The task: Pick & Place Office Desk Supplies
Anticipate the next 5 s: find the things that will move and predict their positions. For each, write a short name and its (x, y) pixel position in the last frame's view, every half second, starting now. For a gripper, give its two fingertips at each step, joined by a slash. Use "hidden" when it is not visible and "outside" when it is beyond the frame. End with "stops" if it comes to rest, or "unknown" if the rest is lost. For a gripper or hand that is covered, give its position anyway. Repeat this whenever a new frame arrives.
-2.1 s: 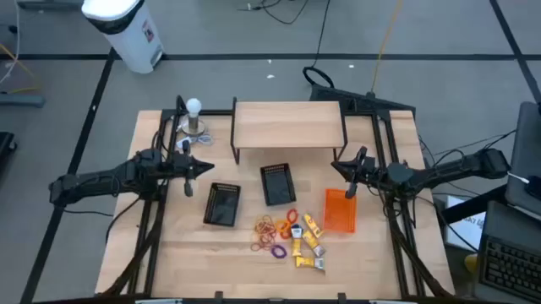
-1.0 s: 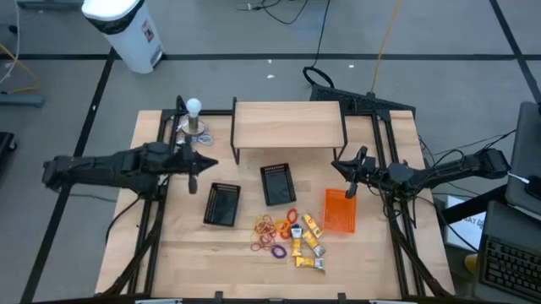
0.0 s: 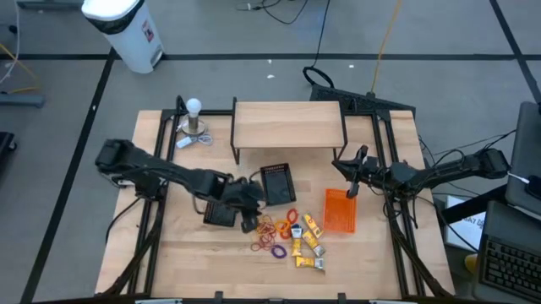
yellow rubber band: (264, 225) hidden hidden hidden hidden hidden hidden hidden (227, 198) (199, 171) (188, 165)
robot's left gripper: (260, 208)/(262, 215) (262, 217)/(266, 225) (258, 216)/(263, 225) (258, 217)/(262, 225) (258, 218)/(262, 226) (259, 220)/(260, 223) (263, 215)/(263, 215) (245, 204)/(245, 204) (226, 186)/(226, 187) (203, 162)/(203, 162) (197, 151)/(197, 151)

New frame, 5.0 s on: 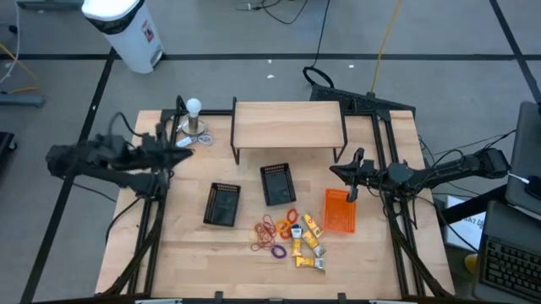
yellow rubber band: (188, 165) (210, 186) (219, 189) (216, 194) (220, 193) (222, 198) (223, 205) (223, 211) stops
robot's left gripper: (197, 151)/(197, 151) (212, 177)/(212, 177) (213, 182)/(213, 182) (213, 181)/(213, 181) (217, 185)/(217, 185) (221, 195)/(221, 195) (221, 198)/(221, 201) (218, 188)/(218, 197) (210, 182)/(210, 183) (216, 175)/(216, 175) (220, 169)/(220, 170)
robot's right gripper: (330, 168)/(330, 168) (330, 170)/(330, 170) (329, 171)/(329, 171) (329, 171)/(329, 171) (329, 170)/(329, 170) (329, 170)/(329, 170) (329, 170)/(329, 170) (329, 171)/(329, 171) (328, 178)/(328, 178) (326, 182)/(326, 182) (315, 179)/(315, 178)

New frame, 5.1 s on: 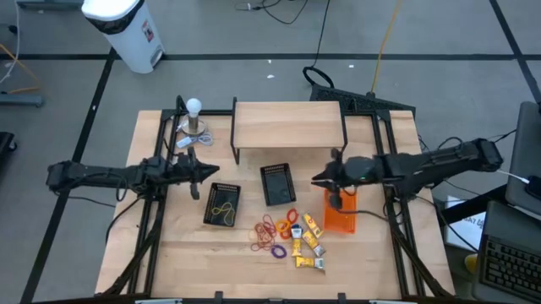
yellow-orange hair tie: (282, 225) hidden hidden hidden hidden (277, 220) (300, 204) (328, 184) (350, 167) (345, 164) (341, 162)
robot's right gripper: (310, 182)/(311, 179) (289, 214)/(286, 202) (280, 234)/(276, 224) (281, 233)/(279, 225) (282, 230)/(282, 225) (279, 226)/(278, 226) (305, 199)/(305, 199) (351, 172)/(351, 172) (350, 171)/(350, 170) (347, 174)/(347, 174) (338, 166)/(338, 165)

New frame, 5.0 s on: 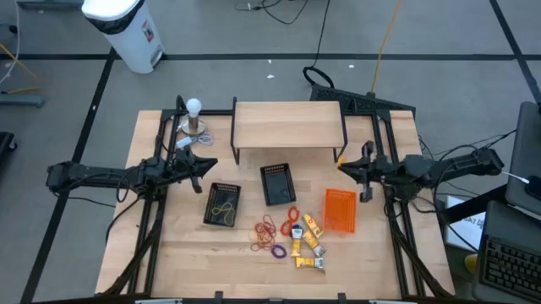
yellow-orange hair tie: (341, 162) (305, 168) (287, 175) (278, 184) (277, 191) (278, 197) stops
robot's right gripper: (338, 166)/(338, 165) (301, 169)/(301, 169) (286, 180)/(286, 180) (278, 188)/(278, 187) (280, 189)/(280, 180) (306, 181)/(306, 173) (323, 172)/(323, 171) (326, 177)/(326, 177) (321, 204)/(321, 204) (313, 243)/(313, 235) (309, 269)/(306, 256)

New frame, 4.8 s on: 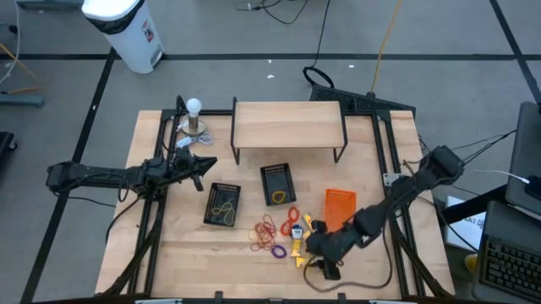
yellow glue tube: (310, 263) (310, 263) (309, 262) (304, 263) (329, 243) (352, 195) (350, 190) (346, 191) (343, 193) (342, 199) (340, 205)
robot's right gripper: (308, 267)/(305, 254) (309, 271)/(307, 259) (308, 268)/(307, 258) (304, 266)/(303, 263) (331, 241)/(329, 237) (350, 197)/(349, 193) (348, 190)/(347, 186) (347, 191)/(346, 187) (344, 195)/(345, 192) (338, 205)/(339, 202) (337, 212)/(338, 209)

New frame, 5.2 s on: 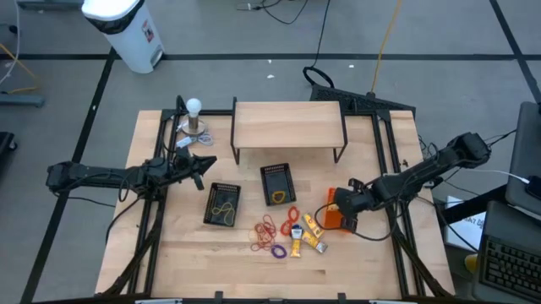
robot's left gripper: (216, 158)/(217, 158) (216, 158)/(217, 158) (216, 158)/(217, 158) (216, 158)/(217, 158) (216, 157)/(216, 158) (221, 164)/(221, 164) (246, 199)/(246, 199) (260, 217)/(259, 225) (253, 227)/(252, 236) (253, 225)/(253, 234) (252, 232)/(252, 232)
robot's right gripper: (338, 211)/(339, 207) (337, 218)/(339, 207) (327, 191)/(326, 179) (338, 174)/(338, 173) (340, 176)/(340, 176) (343, 179)/(343, 179) stops

